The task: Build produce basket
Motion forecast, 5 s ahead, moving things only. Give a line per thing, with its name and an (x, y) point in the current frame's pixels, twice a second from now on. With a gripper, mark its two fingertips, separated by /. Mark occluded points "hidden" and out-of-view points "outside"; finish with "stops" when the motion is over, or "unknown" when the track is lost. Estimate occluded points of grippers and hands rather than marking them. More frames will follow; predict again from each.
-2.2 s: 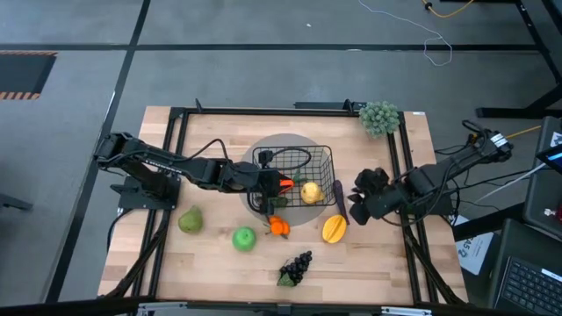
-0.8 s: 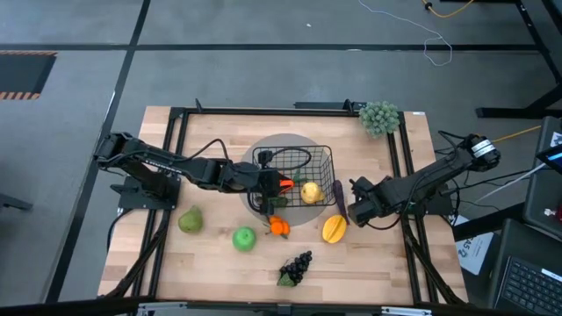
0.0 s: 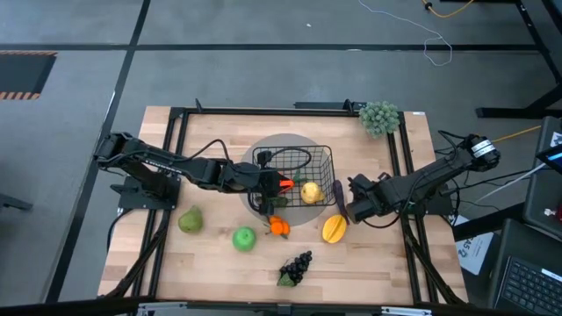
robot's right gripper: (359, 198)/(365, 193) (351, 200)/(357, 196) (376, 206)/(383, 202) (384, 228)/(390, 222) (366, 218)/(371, 212) (358, 190)/(363, 183) (358, 197)/(363, 190) (357, 188)/(365, 177) (359, 192)/(368, 182) (353, 201)/(362, 193) (341, 206)/(349, 199)

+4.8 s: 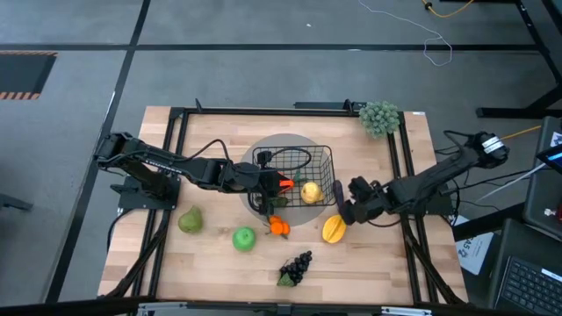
purple eggplant: (340, 200) (340, 200) (339, 200) (354, 190) (355, 161) (339, 159) (323, 158) (307, 156) stops
robot's left gripper: (290, 180)/(290, 184) (290, 180)/(290, 184) (290, 180)/(290, 184) (290, 180)/(290, 184) (289, 180)/(290, 185) (289, 180)/(290, 185) (288, 181)/(289, 185) (259, 171)/(260, 176) (240, 183)/(241, 188) stops
robot's right gripper: (342, 205)/(351, 198) (337, 208)/(345, 201) (342, 206)/(348, 201) (358, 195)/(359, 194) (354, 166)/(356, 165) (310, 166)/(313, 162) (309, 158)/(313, 153) stops

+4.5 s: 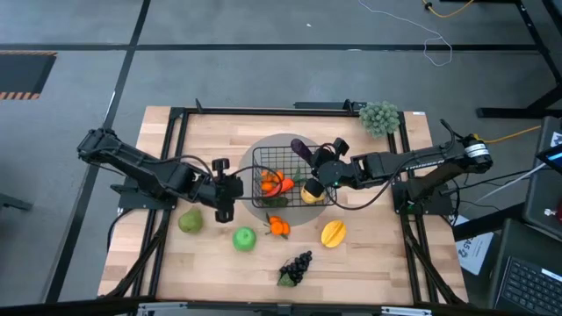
purple eggplant: (307, 156) (307, 158) (306, 160) (306, 161) (306, 161) (306, 161) (306, 161) (305, 161) (305, 161) (300, 162) (299, 165)
robot's right gripper: (308, 162)/(311, 157) (308, 162)/(311, 157) (307, 168)/(310, 163) (307, 167)/(310, 162) (307, 167)/(310, 162) (307, 167)/(310, 162) (307, 167)/(310, 162) (307, 167)/(310, 162) (307, 167)/(310, 162) (302, 170)/(305, 165) (298, 171)/(301, 163)

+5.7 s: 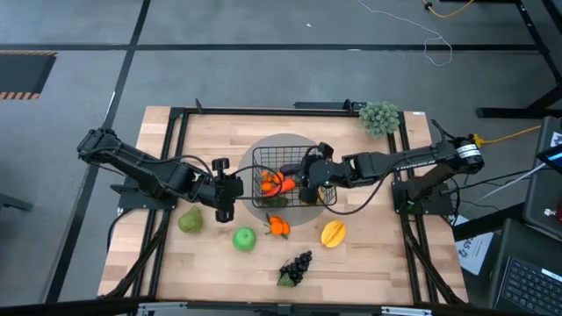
yellow starfruit: (333, 233) (333, 233) (333, 233) hidden hidden hidden (325, 219) (317, 165) (333, 125) (342, 114) (342, 116)
robot's left gripper: (242, 186)/(242, 190) (242, 186)/(242, 190) (242, 186)/(242, 190) (242, 186)/(242, 191) (242, 186)/(242, 191) (242, 186)/(242, 191) (242, 186)/(242, 191) (242, 186)/(242, 191) (242, 186)/(243, 191) (244, 187)/(244, 191) (232, 199)/(232, 203)
robot's right gripper: (296, 176)/(300, 166) (322, 240)/(318, 231) (335, 248)/(330, 237) (337, 240)/(333, 230) (336, 238)/(334, 232) (333, 239)/(332, 238) (331, 222)/(331, 222) (319, 168)/(319, 168) (336, 125)/(336, 125) (343, 119)/(343, 119) (342, 120)/(342, 120)

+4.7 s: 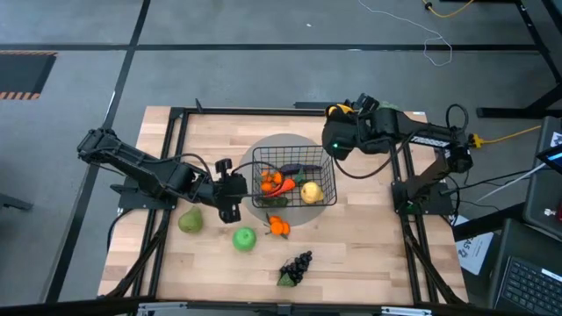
yellow starfruit: (342, 116) (342, 117) (342, 117) (342, 118) (342, 118) (342, 118) (342, 118) (342, 118) (342, 118) (336, 130) (324, 150)
green pear: (191, 220) (191, 220) (191, 220) (194, 223) (209, 234) (212, 237) (211, 236) (204, 233) hidden hidden hidden
robot's left gripper: (249, 187)/(250, 191) (197, 200)/(198, 204) (171, 205)/(174, 207) (170, 206)/(174, 208) (188, 211)/(190, 214) (207, 211)/(209, 214) (224, 227)/(224, 231) (214, 246)/(214, 250) (196, 239)/(197, 243) (198, 226)/(200, 230) (197, 228)/(199, 231)
robot's right gripper: (342, 120)/(342, 120) (342, 120)/(343, 120) (342, 121)/(343, 121) (343, 121)/(343, 121) (343, 121)/(343, 121) (343, 121)/(343, 121) (342, 121)/(343, 121) (342, 122)/(343, 121) (342, 122)/(343, 121) (342, 123)/(342, 123) (312, 148)/(312, 147)

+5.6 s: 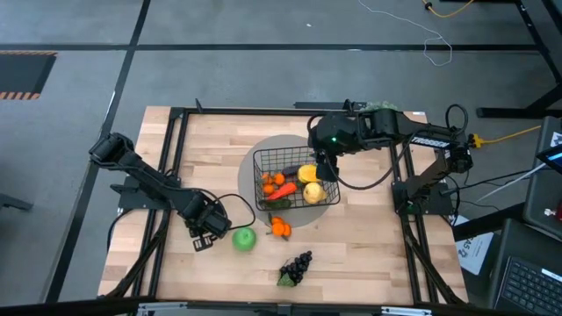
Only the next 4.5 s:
purple eggplant: (299, 169) (299, 170) (299, 170) (296, 170) (294, 170) (294, 170) (294, 170) (294, 170) (287, 158) (287, 157)
yellow starfruit: (311, 174) (312, 174) (313, 174) (309, 174) (306, 175) (306, 175) (306, 175) (306, 175) (299, 162) (299, 161)
black wire basket: (295, 177) (295, 177) (295, 177) (291, 177) (287, 176) (287, 176) (287, 176) (287, 176) (282, 165) (281, 164)
round grey mat: (284, 181) (284, 181) (284, 181) (281, 180) (278, 180) (278, 180) (278, 180) (278, 180) (273, 170) (273, 169)
orange carrot: (285, 190) (285, 190) (285, 190) (281, 189) (277, 189) (277, 189) (277, 189) (277, 189) (272, 179) (271, 178)
tangerine cluster: (272, 183) (272, 183) (272, 183) (268, 181) (265, 180) (265, 180) (265, 180) (265, 180) (261, 171) (261, 170)
dark green cucumber: (276, 204) (276, 204) (276, 204) (270, 202) (266, 201) (266, 201) (266, 201) (266, 201) (264, 192) (264, 191)
robot's right gripper: (310, 155)/(312, 144) (337, 168)/(342, 159) (356, 190)/(360, 181) (335, 189)/(340, 181) (332, 164)/(337, 155) (316, 160)/(321, 151) (295, 211)/(295, 201) (295, 221)/(295, 212) (285, 209)/(287, 199) (273, 211)/(273, 201)

